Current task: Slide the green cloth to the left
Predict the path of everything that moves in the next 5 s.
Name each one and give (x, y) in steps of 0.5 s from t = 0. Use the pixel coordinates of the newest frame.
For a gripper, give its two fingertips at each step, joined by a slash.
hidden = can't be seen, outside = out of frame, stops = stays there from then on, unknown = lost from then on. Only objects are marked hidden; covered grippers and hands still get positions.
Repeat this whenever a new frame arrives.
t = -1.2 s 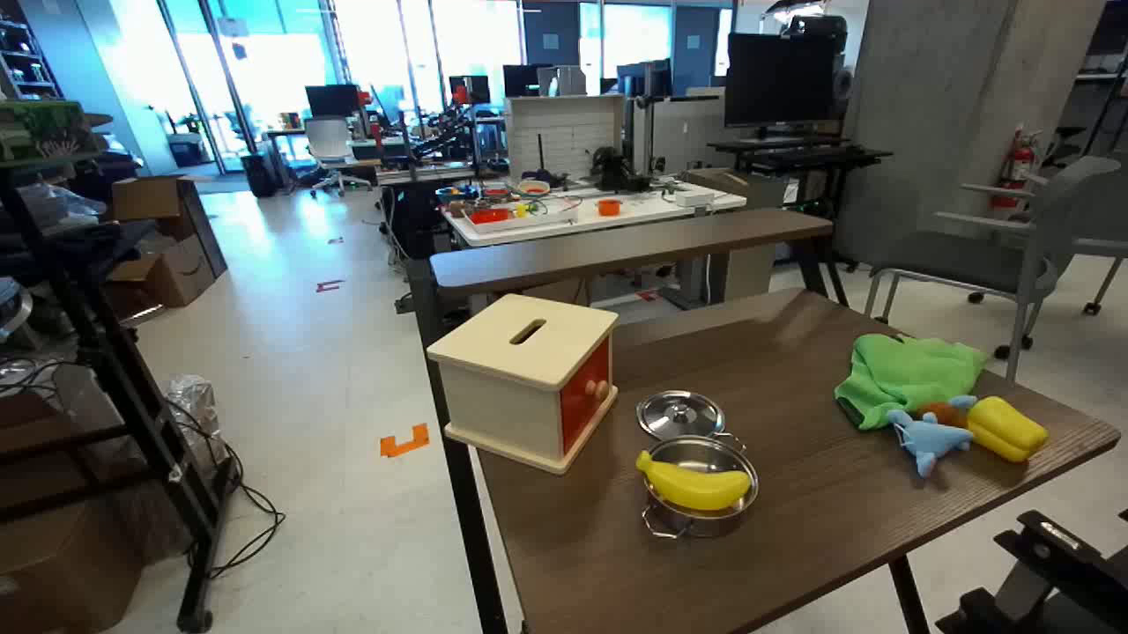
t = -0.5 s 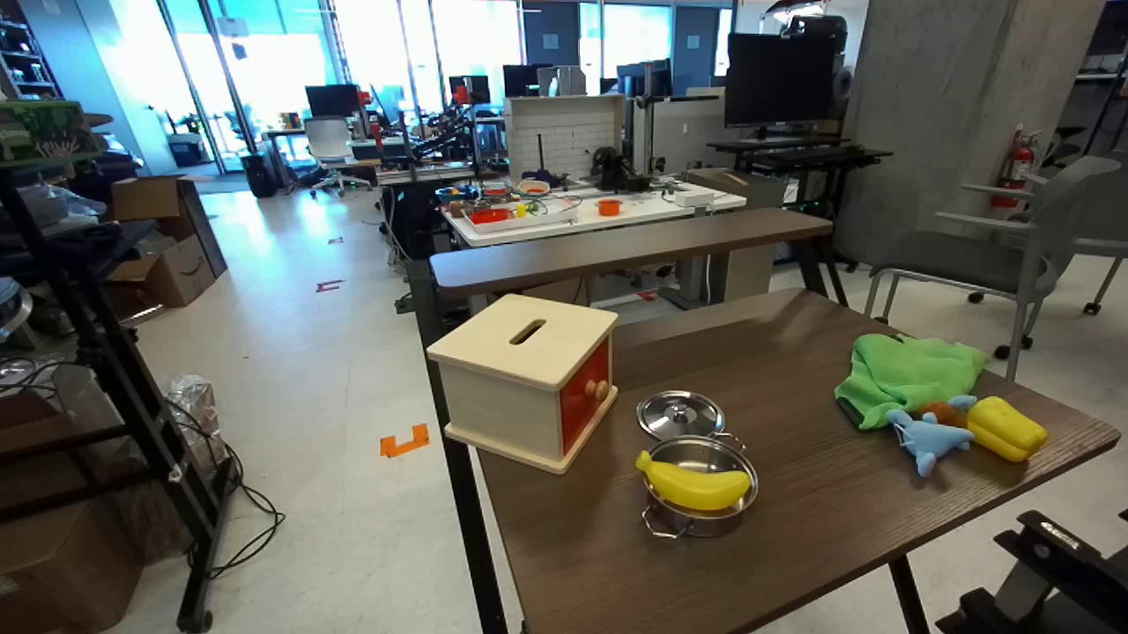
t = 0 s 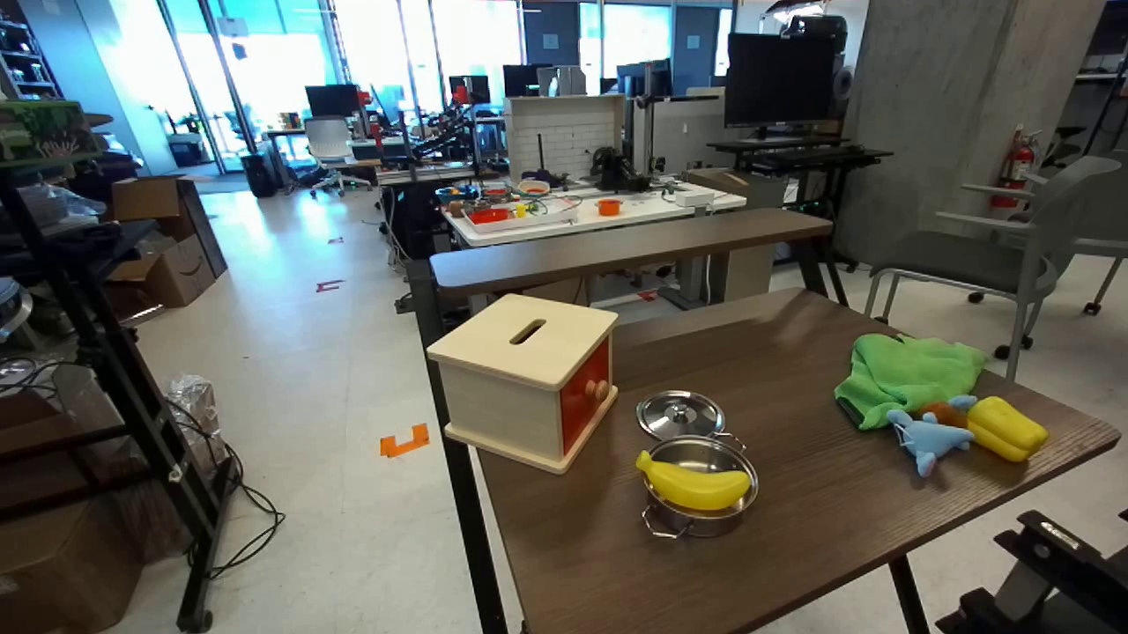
green cloth: (906, 377) (906, 377) (906, 377) (906, 377) (906, 377) (906, 379) (874, 372) (839, 365) (799, 367) (768, 369) (742, 370)
robot gripper: outside outside (941, 283)/(1001, 284) (907, 346)/(969, 341) (896, 368)/(961, 359) (894, 383)/(961, 372) (858, 376)/(923, 365) (820, 367)/(882, 356) (777, 362)/(836, 349) (749, 364)/(806, 346) (727, 367)/(782, 345)

